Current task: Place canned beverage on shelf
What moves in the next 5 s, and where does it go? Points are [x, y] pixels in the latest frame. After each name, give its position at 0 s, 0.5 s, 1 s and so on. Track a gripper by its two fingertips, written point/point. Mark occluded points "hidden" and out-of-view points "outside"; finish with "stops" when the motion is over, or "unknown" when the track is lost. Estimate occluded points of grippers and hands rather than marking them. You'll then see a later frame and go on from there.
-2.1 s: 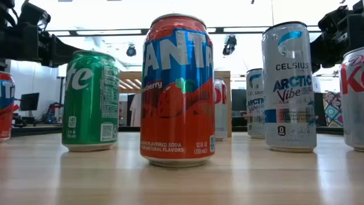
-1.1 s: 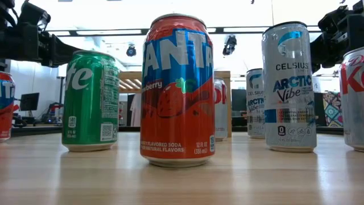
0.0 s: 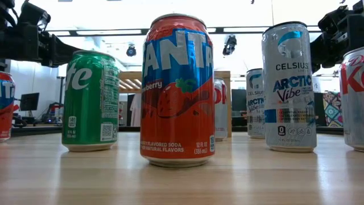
robot's left gripper: [91, 55]/[91, 55] [91, 55]/[91, 55] [91, 55]/[91, 55] [90, 44]/[90, 44] [88, 27]/[88, 27] [88, 27]/[88, 27] [87, 25]/[87, 25] [85, 17]/[85, 17] [85, 17]/[85, 17] outside outside
robot's right gripper: [283, 64]/[283, 64] [283, 64]/[283, 64] [283, 64]/[283, 64] [280, 46]/[280, 46] [280, 39]/[280, 39] [279, 39]/[279, 39] [282, 28]/[282, 28] [270, 27]/[270, 27] [251, 19]/[251, 19] [239, 22]/[239, 22] [214, 20]/[214, 20]

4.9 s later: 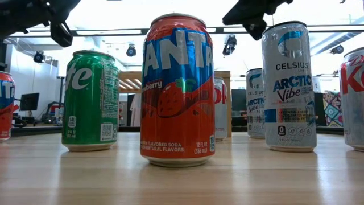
robot's right gripper: [221, 21]/[221, 21] [191, 24]/[191, 24] [193, 50]/[193, 50] [182, 61]/[182, 61] [174, 61]/[174, 61] [168, 37]/[169, 39] [161, 31]/[174, 50] [159, 18]/[172, 39] [200, 50]/[202, 59] [200, 55]/[200, 61] [200, 57]/[202, 62]

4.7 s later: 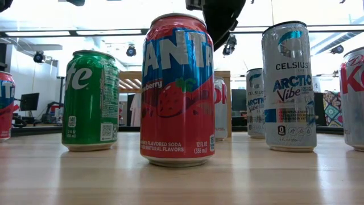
robot's right gripper: [200, 55]/[200, 61] [199, 60]/[202, 65] [186, 48]/[200, 58] [219, 51]/[236, 57] [196, 43]/[213, 53] [192, 54]/[215, 64] [201, 68]/[223, 73] [200, 72]/[222, 76] [196, 81]/[219, 84] [196, 93]/[219, 94] [198, 95]/[217, 96]

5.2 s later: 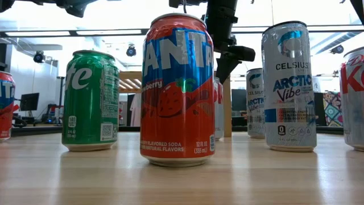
robot's right gripper: [197, 92]/[216, 94] [196, 80]/[214, 83] [184, 55]/[202, 64] [156, 4]/[170, 23] outside/[176, 16] [180, 61]/[198, 69] [195, 76]/[212, 80] [196, 76]/[213, 80] [194, 77]/[213, 81] [194, 78]/[214, 83] [192, 79]/[214, 84]

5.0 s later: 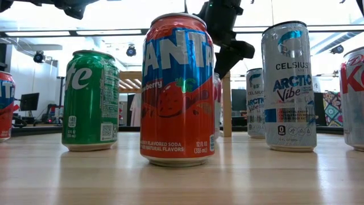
silver Diet Coke can: [203, 106] [203, 108] [203, 108] [203, 108] [202, 107] [185, 64] [164, 18] [190, 35] [198, 43] [198, 47] [197, 48]
robot's right gripper: [192, 79]/[214, 84] [189, 81]/[214, 87] [187, 74]/[214, 82] [190, 95]/[218, 99] [191, 102]/[218, 104] [176, 72]/[200, 80] outside/[173, 17] [190, 32]/[206, 40] [195, 39]/[211, 45] [195, 43]/[211, 48] [192, 44]/[210, 49]

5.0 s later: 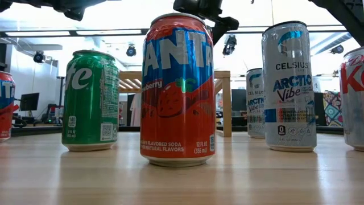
robot's left gripper: outside outside outside outside outside [106, 4]/[106, 4] [107, 9]/[107, 9] [110, 17]/[110, 17] [122, 9]/[122, 9] [120, 11]/[120, 11] [120, 12]/[120, 12]
robot's right gripper: [192, 44]/[210, 49] [186, 42]/[204, 49] [184, 41]/[202, 48] [176, 36]/[196, 46] [177, 20]/[194, 30] [202, 28]/[211, 29] [215, 42]/[215, 42] [213, 45]/[213, 45] [203, 51]/[203, 51] [194, 50]/[194, 50] [191, 58]/[191, 58]

